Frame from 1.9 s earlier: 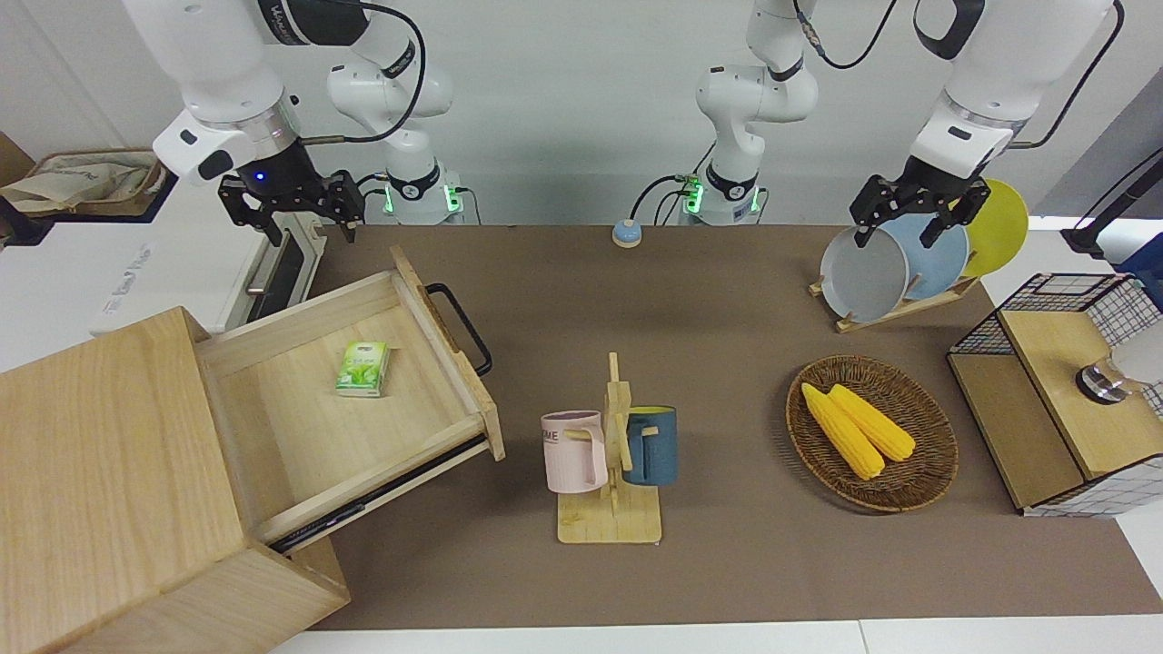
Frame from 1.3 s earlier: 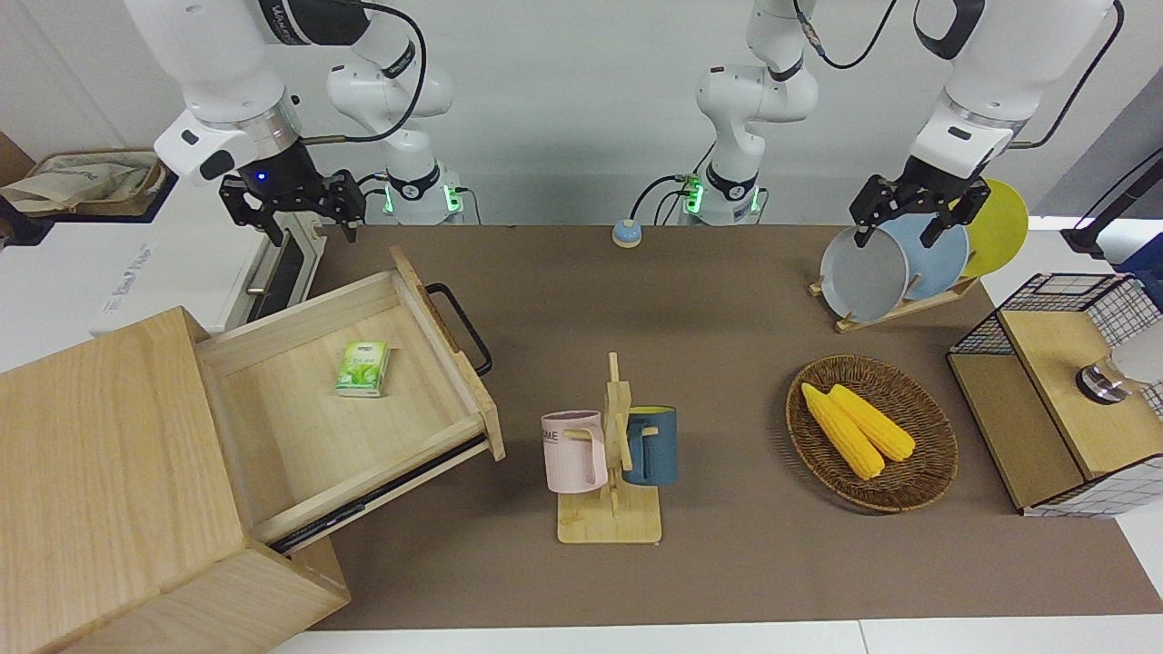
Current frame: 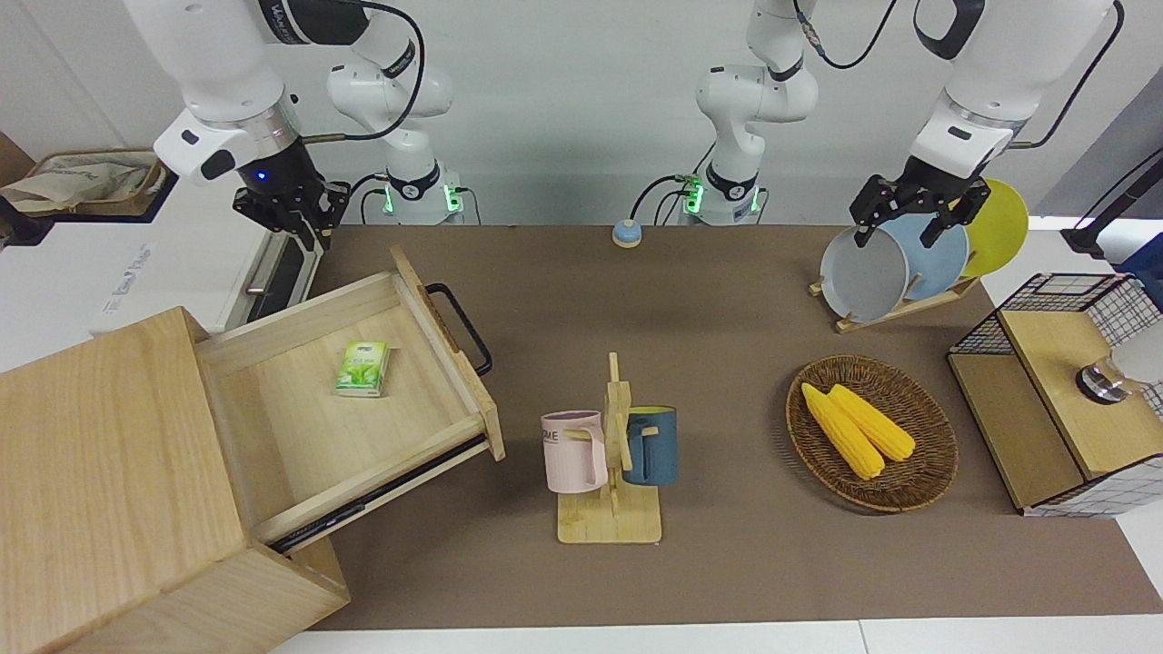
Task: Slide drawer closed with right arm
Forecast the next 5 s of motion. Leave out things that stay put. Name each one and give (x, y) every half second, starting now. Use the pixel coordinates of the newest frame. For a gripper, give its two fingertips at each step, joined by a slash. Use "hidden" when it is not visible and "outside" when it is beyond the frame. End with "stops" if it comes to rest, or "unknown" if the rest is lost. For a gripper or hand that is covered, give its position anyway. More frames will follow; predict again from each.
wooden drawer with black handle: (343, 394) (343, 394) (343, 394) (343, 394) (343, 394) (343, 394) (343, 394) (343, 394) (333, 399) (307, 410) (273, 425)
small green packet: (363, 367) (363, 367) (363, 367) (363, 367) (363, 367) (363, 367) (363, 367) (363, 367) (353, 372) (325, 383) (291, 398)
robot's right gripper: (313, 245)/(325, 244) (325, 238)/(326, 238) (368, 225)/(368, 225) (442, 208)/(443, 208) (508, 234)/(509, 234) (534, 275)/(535, 275) (535, 316)/(535, 317) (514, 340)/(514, 340) (492, 354)/(492, 355) (466, 367)/(466, 367) (434, 378)/(434, 378)

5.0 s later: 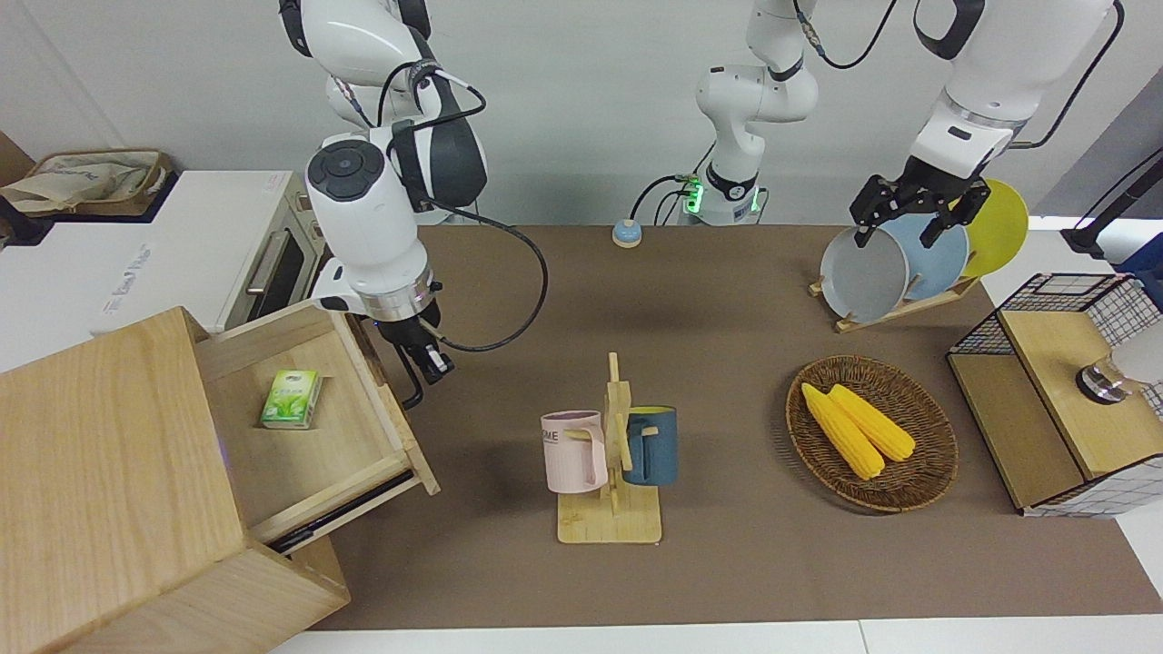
wooden drawer with black handle: (273, 425) (240, 441) (193, 461) (162, 475) (144, 484) stops
small green packet: (291, 398) (258, 414) (212, 433) hidden hidden hidden hidden hidden hidden hidden hidden
robot's right gripper: (434, 378)/(434, 378) (402, 385)/(403, 385) (356, 391)/(357, 391) (322, 393)/(323, 394) (298, 394)/(299, 394) (299, 393)/(299, 393) (301, 393)/(301, 394) (343, 384)/(344, 384) (389, 337)/(390, 337) (414, 278)/(414, 278) (372, 250)/(372, 250)

